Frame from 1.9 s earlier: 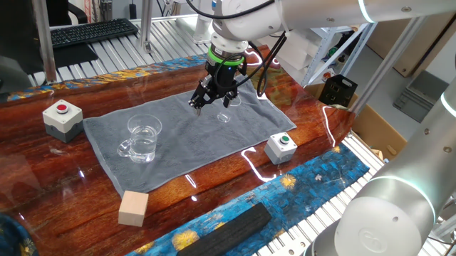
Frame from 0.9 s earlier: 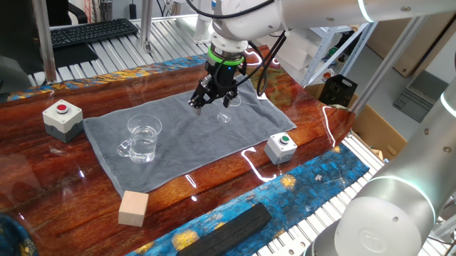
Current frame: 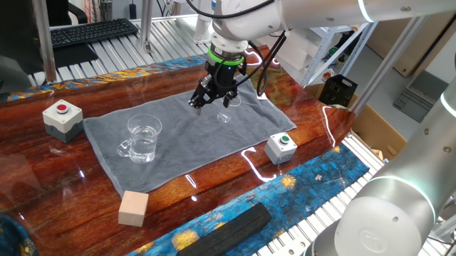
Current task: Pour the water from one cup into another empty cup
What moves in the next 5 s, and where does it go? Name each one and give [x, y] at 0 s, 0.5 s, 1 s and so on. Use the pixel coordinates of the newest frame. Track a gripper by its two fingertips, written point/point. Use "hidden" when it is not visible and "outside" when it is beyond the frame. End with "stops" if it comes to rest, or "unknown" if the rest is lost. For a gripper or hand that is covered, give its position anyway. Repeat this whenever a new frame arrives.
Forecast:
gripper: [196, 115]/[224, 107] [196, 115]/[223, 108] [202, 116]/[217, 113] [208, 116]/[210, 116] [207, 117]/[207, 117] [202, 120]/[202, 120] [195, 125]/[195, 125] [188, 133]/[188, 133] [183, 136]/[183, 136] stops

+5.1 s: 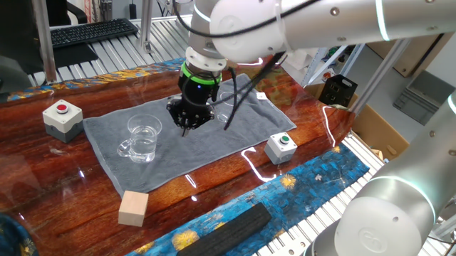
gripper: [182, 136]/[182, 136] [182, 136]/[182, 136] [183, 136]/[183, 136] [183, 136]/[183, 136] [183, 136]/[183, 136] [182, 136]/[182, 136] [169, 135]/[169, 135] [153, 131]/[153, 131] [144, 125]/[144, 125] [142, 122]/[142, 122] [141, 119]/[141, 119]

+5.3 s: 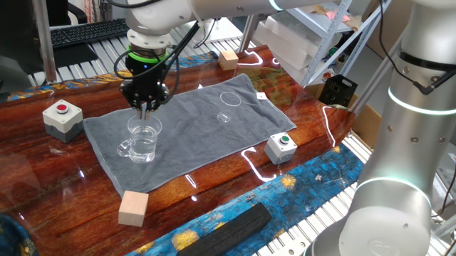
gripper: [141, 119]/[143, 119] [137, 118]/[146, 120] [128, 117]/[153, 121] [122, 117]/[157, 123] [123, 120]/[158, 125] [124, 122]/[159, 127] [126, 121]/[161, 126] [130, 125]/[165, 130] [128, 124]/[164, 130] stops

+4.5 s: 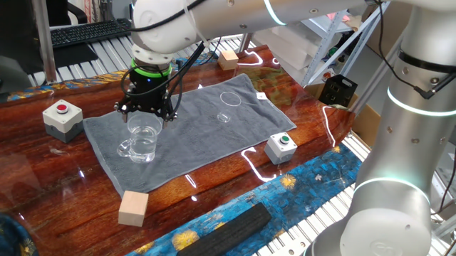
gripper: [126, 122]/[162, 128] [126, 123]/[161, 130] [126, 124]/[161, 130] [127, 123]/[162, 128] [127, 124]/[162, 130] [127, 125]/[161, 132] [127, 128]/[161, 134] [125, 130]/[159, 136] stops

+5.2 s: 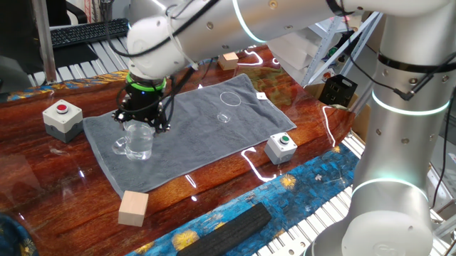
clear mug with water: [138, 137] [137, 137] [135, 136] [137, 134] [143, 131] [154, 129] [167, 127] [176, 125] [185, 125] [189, 124] [189, 124]
gripper: [124, 130]/[155, 138] [124, 131]/[153, 138] [123, 130]/[151, 136] [124, 128]/[153, 134] [128, 124]/[158, 130] [137, 121]/[167, 127] [150, 120]/[180, 126] [162, 117]/[191, 124] [175, 116]/[203, 123] stops

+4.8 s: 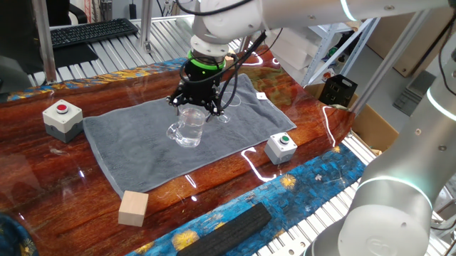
clear mug with water: [190, 124] [189, 124] [189, 124] [189, 124] [190, 124] [202, 120] [214, 116] [220, 114] [223, 111] stops
gripper: [177, 116]/[205, 123] [177, 116]/[205, 123] [176, 117]/[205, 123] [176, 116]/[205, 123] [176, 116]/[204, 124] [186, 114]/[213, 121] [200, 109]/[227, 116] [208, 106]/[234, 112] [211, 105]/[237, 111] [212, 102]/[238, 107] [215, 103]/[240, 108]

